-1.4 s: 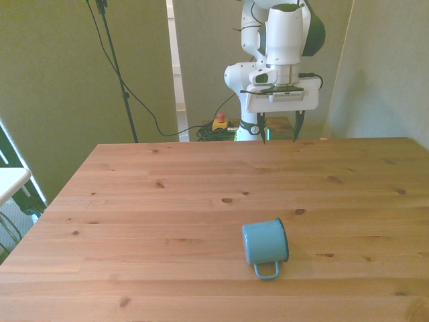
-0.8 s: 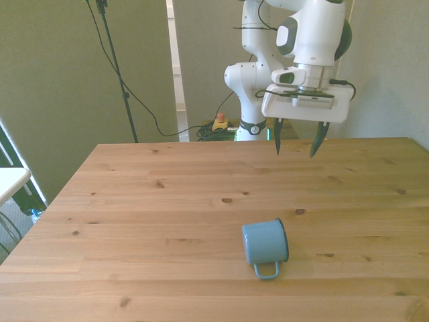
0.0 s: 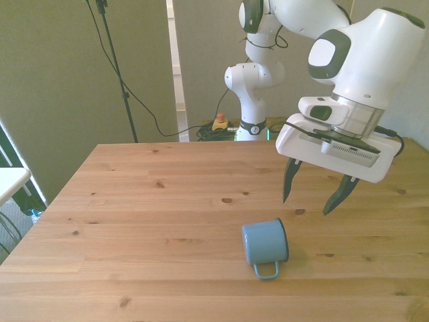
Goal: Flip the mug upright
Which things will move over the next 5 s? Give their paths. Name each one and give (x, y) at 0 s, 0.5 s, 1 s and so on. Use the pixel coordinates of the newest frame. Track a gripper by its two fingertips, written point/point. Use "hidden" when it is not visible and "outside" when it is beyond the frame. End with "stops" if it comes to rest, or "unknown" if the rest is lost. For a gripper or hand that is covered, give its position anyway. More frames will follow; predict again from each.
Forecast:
blue enamel mug: (265, 245) (265, 245) (265, 245) (265, 245) (265, 245) (265, 245) (265, 245) (264, 250) (266, 255) (277, 249) (291, 236)
gripper: (286, 199)/(324, 210) (274, 216)/(309, 231) (260, 210)/(291, 229) (253, 202)/(280, 226) (246, 205)/(272, 231) (241, 213)/(268, 240) (243, 216)/(266, 241) (248, 225)/(261, 239) (254, 231)/(258, 235) (267, 225)/(267, 225) (290, 215)/(290, 215)

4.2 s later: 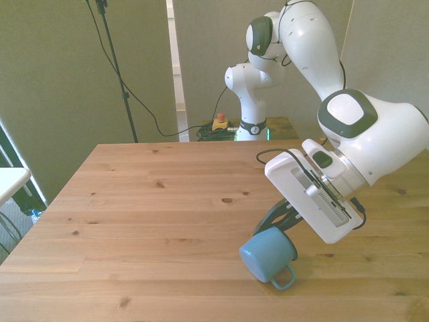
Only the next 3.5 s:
blue enamel mug: (269, 256) (283, 244) (297, 231) (307, 221) (299, 224) (291, 227) stops
gripper: (258, 232)/(259, 233) (272, 217)/(272, 217) (300, 220)/(300, 220) (274, 219)/(274, 219) (266, 218)/(266, 218) (271, 220)/(271, 220) (273, 220)/(273, 220) (268, 218)/(273, 220)

